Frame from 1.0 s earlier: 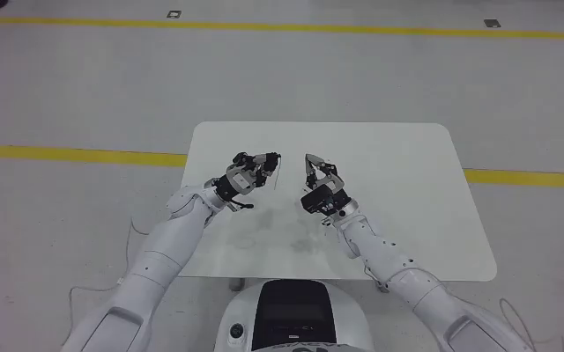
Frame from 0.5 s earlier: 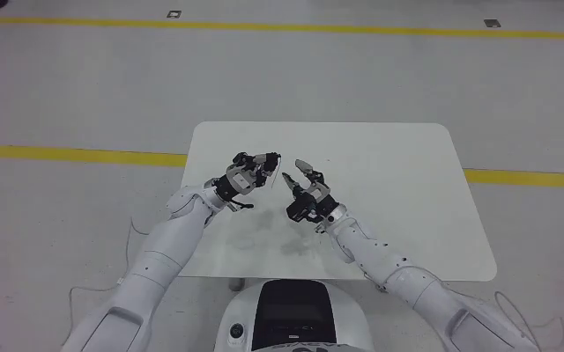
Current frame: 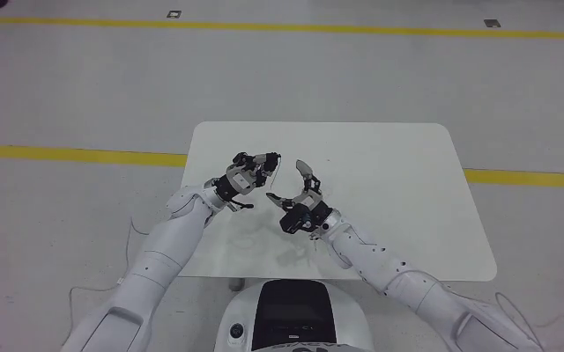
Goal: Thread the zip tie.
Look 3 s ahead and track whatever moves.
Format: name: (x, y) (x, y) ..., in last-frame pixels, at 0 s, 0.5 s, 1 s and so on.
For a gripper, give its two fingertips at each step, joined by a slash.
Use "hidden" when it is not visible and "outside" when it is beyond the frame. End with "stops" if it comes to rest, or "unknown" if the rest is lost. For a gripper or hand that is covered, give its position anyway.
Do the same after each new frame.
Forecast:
thin black zip tie: (278, 167) (278, 167) (277, 168) (277, 168) (278, 168) (249, 166) (248, 166)
robot's left gripper: (278, 156)/(277, 156) (278, 156)/(277, 156) (278, 156)/(277, 156) (278, 156)/(277, 156) (278, 156)/(278, 156) (249, 153)/(248, 153) (247, 153)/(247, 152)
robot's right gripper: (266, 197)/(301, 160) (267, 188)/(289, 165) (277, 175)/(284, 168) (295, 163)/(296, 163) (295, 168)/(312, 154) (287, 182)/(330, 149) (287, 182)/(330, 148)

